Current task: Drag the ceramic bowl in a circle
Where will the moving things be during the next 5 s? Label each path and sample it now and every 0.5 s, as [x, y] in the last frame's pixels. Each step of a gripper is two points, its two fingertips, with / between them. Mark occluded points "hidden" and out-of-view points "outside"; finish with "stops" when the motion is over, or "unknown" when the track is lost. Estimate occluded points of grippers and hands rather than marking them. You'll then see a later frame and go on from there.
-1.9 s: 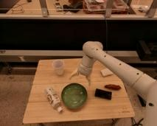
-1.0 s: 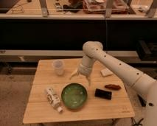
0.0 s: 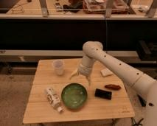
robot's right gripper: [88, 85]/[70, 80] [88, 85]/[71, 80] [90, 82]/[74, 81] [92, 81]/[78, 83] [91, 78]/[77, 81] [91, 84]/[78, 88] [89, 89]/[81, 91] [90, 89]/[82, 91] [87, 89]/[80, 91] [86, 90]/[80, 92] [83, 90]/[82, 90]

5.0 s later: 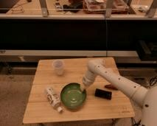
green ceramic bowl: [73, 96] [76, 90] [80, 90] [83, 98] [73, 104] [67, 99] [71, 90] [81, 88] [79, 97] [74, 106] [66, 105]
white plastic bottle: [53, 99] [53, 99] [53, 99] [53, 99] [52, 100] [49, 100] stops
robot's right gripper: [83, 90]/[82, 90] [84, 86]/[84, 86] [91, 86]/[90, 86] [96, 94]/[95, 94] [85, 98]/[84, 99] [76, 93]/[75, 93] [81, 83]/[80, 83] [92, 85]/[91, 85] [95, 91]/[94, 91] [88, 100]/[88, 100] [75, 95]/[74, 96]

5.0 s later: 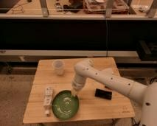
green ceramic bowl: [66, 105] [62, 95] [74, 86] [78, 87] [73, 97] [67, 99] [63, 91] [68, 84] [77, 89] [85, 98] [69, 108]
white plastic bottle: [48, 101] [45, 99] [45, 99] [45, 99] [45, 99] [44, 99] [43, 99] stops
robot's right gripper: [75, 95]/[74, 96] [72, 87]/[71, 87] [85, 82]/[84, 82] [90, 87]/[89, 87] [89, 100]/[88, 100] [77, 101]/[76, 101] [71, 92]/[70, 93] [78, 81]/[77, 81] [93, 86]/[92, 86] [97, 96]/[96, 96] [81, 103]/[80, 103]

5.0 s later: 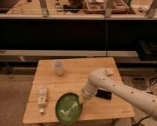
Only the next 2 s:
green ceramic bowl: [69, 108] [62, 101] [65, 88] [77, 82] [82, 90]
robot's right gripper: [81, 103]/[80, 103] [74, 95]/[73, 95] [75, 83]/[74, 83] [87, 82]/[86, 82] [95, 88]/[94, 88]

